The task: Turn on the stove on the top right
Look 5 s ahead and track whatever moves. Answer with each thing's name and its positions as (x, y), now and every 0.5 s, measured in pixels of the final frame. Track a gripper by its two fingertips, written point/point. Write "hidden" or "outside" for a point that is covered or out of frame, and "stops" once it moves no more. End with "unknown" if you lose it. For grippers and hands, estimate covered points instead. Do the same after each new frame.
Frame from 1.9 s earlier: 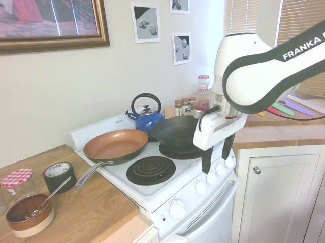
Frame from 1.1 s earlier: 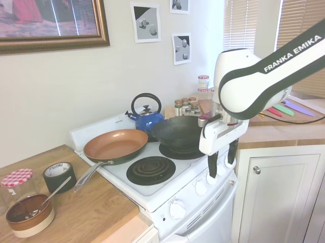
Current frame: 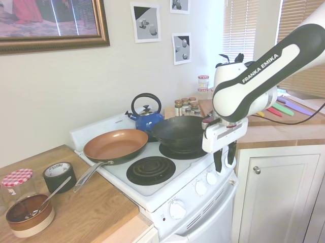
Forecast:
robot gripper: (219, 172)/(230, 165) (221, 167)/(226, 163) (225, 166)/(228, 164) (227, 168)/(229, 167) (227, 168)/(230, 166) (225, 166)/(228, 164) (224, 166)/(227, 164) (222, 167)/(225, 165) (221, 169)/(224, 168) (220, 172)/(222, 170) (221, 173)/(223, 172)

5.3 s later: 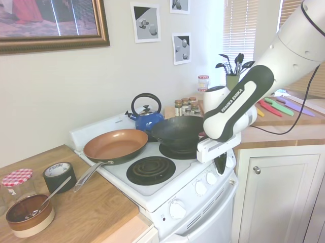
robot gripper: (221, 174)/(223, 173) (222, 176)/(224, 174) (222, 178)/(224, 176) (222, 179)/(224, 177) (222, 180)/(224, 178) (222, 180)/(224, 178) (224, 177)/(226, 175) (225, 174)/(227, 173) (224, 174)/(231, 170) (222, 175)/(235, 167) (221, 176)/(238, 164)

